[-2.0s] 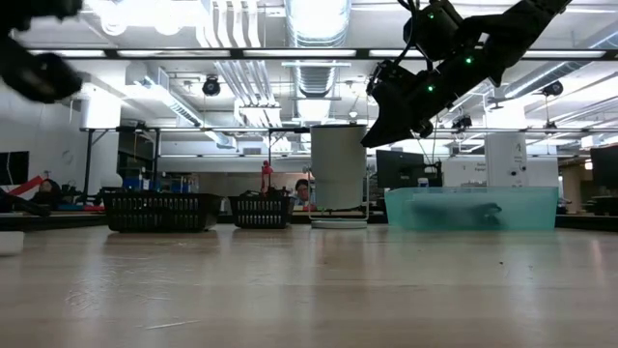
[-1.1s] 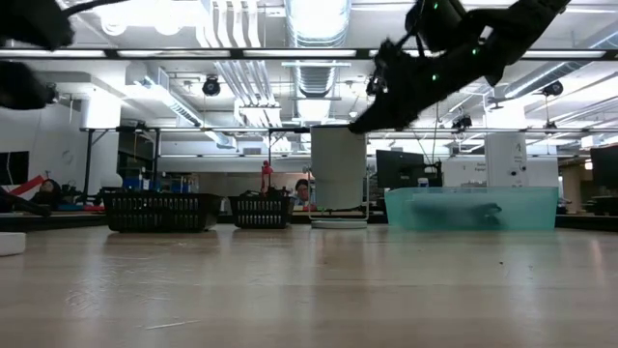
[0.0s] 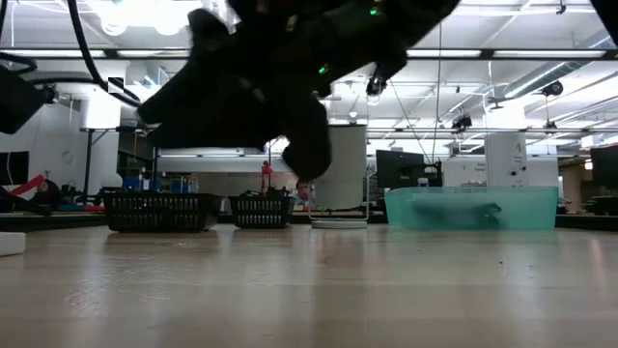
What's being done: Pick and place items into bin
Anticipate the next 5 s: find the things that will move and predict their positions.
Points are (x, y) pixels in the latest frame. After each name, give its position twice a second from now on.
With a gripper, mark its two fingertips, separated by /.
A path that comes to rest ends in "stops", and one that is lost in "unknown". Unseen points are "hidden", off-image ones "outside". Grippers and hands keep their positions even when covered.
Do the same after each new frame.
flat white cardboard box: (8, 244) (5, 244) (2, 245) (37, 246) (55, 243) (56, 243) (60, 248) (75, 246) (75, 246) (73, 246) (70, 246)
robot's left gripper: outside outside outside outside (10, 275)/(10, 275) (15, 277)/(15, 277) (34, 281)/(34, 281) (38, 280)/(38, 280) (33, 285)/(33, 285) (30, 241)/(30, 241) (30, 205)/(30, 205)
robot's right gripper: (150, 135)/(142, 116) (90, 132)/(77, 109) (79, 117)/(63, 89) (98, 144)/(81, 118) (129, 216)/(104, 181) (142, 241)/(119, 209) (155, 263)/(128, 233) (195, 270)/(166, 246) (190, 268)/(161, 245) (180, 260)/(158, 240) (176, 257)/(156, 238)

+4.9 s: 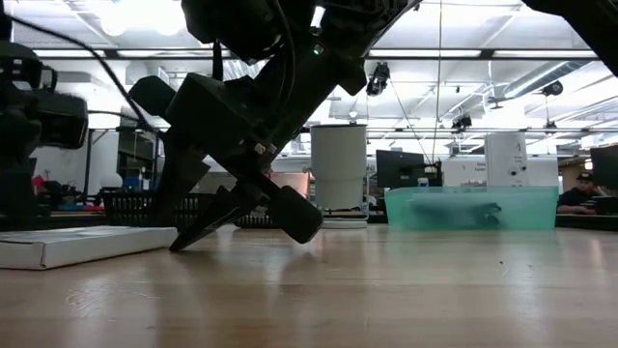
flat white cardboard box: (70, 246) (70, 246) (62, 242) (59, 242) (62, 245) (67, 239) (74, 227) (117, 198) (195, 148) (228, 95) (259, 108)
robot's left gripper: (25, 216)/(25, 216) (44, 221)/(44, 221) outside (0, 280)/(0, 280) (2, 283)/(2, 283) (33, 283)/(33, 283) (38, 282)/(38, 282) (55, 213)/(55, 213) (86, 108)/(86, 108) (95, 91)/(95, 91) (106, 93)/(106, 93)
robot's right gripper: (176, 257)/(156, 238) (178, 255)/(159, 236) (177, 255)/(158, 236) (147, 237)/(130, 216) (151, 244)/(124, 210) (152, 250)/(118, 212) (141, 237)/(125, 218) (167, 209)/(165, 206) (217, 146)/(216, 144) (242, 91)/(242, 90) (262, 104)/(263, 105)

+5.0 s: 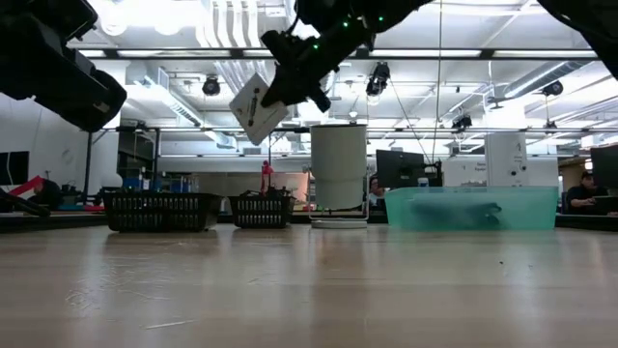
flat white cardboard box: (259, 108) (265, 117) (270, 126) (269, 78) (260, 69) (264, 126) (263, 162) (261, 175) (259, 187) (257, 199) (260, 213)
robot's left gripper: (106, 93)/(106, 93) (106, 93)/(106, 93) (104, 98)/(104, 98) (103, 100)/(103, 100) (105, 96)/(105, 96) (104, 97)/(104, 97) (104, 105)/(104, 105) (104, 105)/(104, 105) (103, 113)/(103, 113) stops
robot's right gripper: (262, 104)/(263, 105) (268, 111)/(270, 112) (273, 117)/(274, 118) (273, 74)/(274, 74) (276, 69)/(274, 67) (273, 120)/(271, 118) (270, 154)/(268, 153) (275, 160)/(272, 158) (274, 160)/(268, 157) (276, 162)/(262, 154) (263, 137)/(255, 130)

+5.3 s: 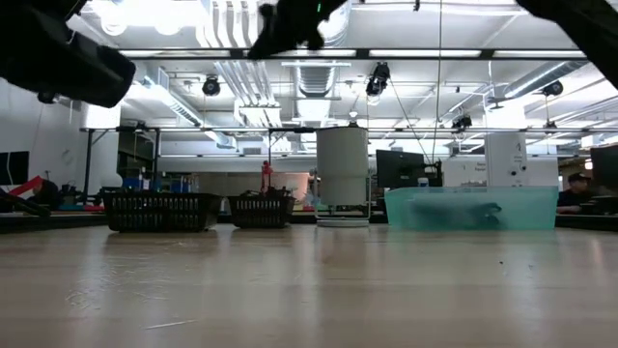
robot's left gripper: (115, 87)/(115, 87) (160, 25)/(160, 25) (171, 32)/(171, 32) (207, 51)/(207, 51) (213, 66)/(213, 66) (204, 86)/(204, 86) (165, 105)/(165, 105) (154, 106)/(154, 106) (153, 90)/(153, 90) (154, 96)/(154, 96) (155, 104)/(155, 104)
robot's right gripper: (250, 66)/(248, 65) (266, 6)/(266, 6) (364, 52)/(364, 52) (444, 59)/(444, 59) (478, 69)/(478, 69) (477, 81)/(477, 81) (477, 84)/(477, 84) (475, 97)/(475, 97) stops

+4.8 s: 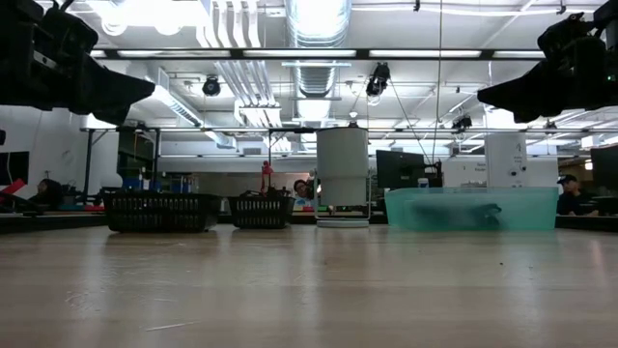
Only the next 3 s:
robot's left gripper: (154, 100)/(154, 100) (155, 110)/(155, 110) (155, 118)/(155, 118) stops

